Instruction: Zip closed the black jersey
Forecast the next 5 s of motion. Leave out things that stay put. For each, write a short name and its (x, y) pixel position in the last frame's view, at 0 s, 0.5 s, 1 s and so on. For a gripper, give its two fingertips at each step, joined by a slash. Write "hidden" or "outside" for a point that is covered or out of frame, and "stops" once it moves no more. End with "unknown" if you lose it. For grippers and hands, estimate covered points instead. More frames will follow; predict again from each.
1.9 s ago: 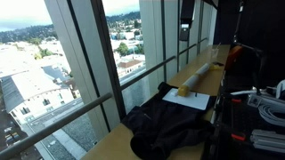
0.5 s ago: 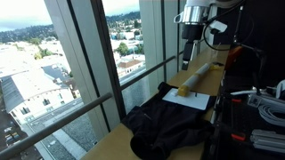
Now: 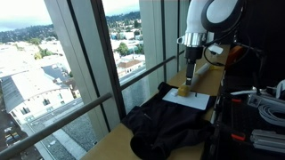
gripper: (190, 79)/(188, 85) (189, 85)/(188, 92) (184, 91)/(183, 98) (181, 96)/(179, 103) (179, 98)/(177, 105) (177, 99)/(175, 106) (178, 101)/(176, 108) (179, 101)/(177, 108) (179, 102)/(178, 109) (177, 104)/(177, 106) (176, 106)/(176, 107)

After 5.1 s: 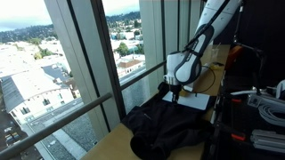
gripper: (176, 106)/(176, 107) (173, 107)/(173, 108) (168, 112)/(168, 113) (166, 118)/(166, 119) (162, 121)/(162, 122) (158, 123)/(158, 124) (156, 128)/(156, 129) (153, 133)/(153, 134) (151, 135)/(151, 137) (147, 142)/(147, 144) (144, 148)/(144, 150)

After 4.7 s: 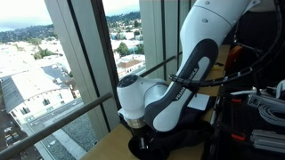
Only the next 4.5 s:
gripper: (146, 144)/(146, 146) (143, 150)/(143, 152) (141, 150)/(141, 151) (134, 147)/(135, 158) (131, 125)/(131, 144) (146, 102)/(145, 116) (164, 87)/(158, 98) (174, 81)/(166, 89) (178, 73)/(170, 79) (179, 69)/(171, 75)

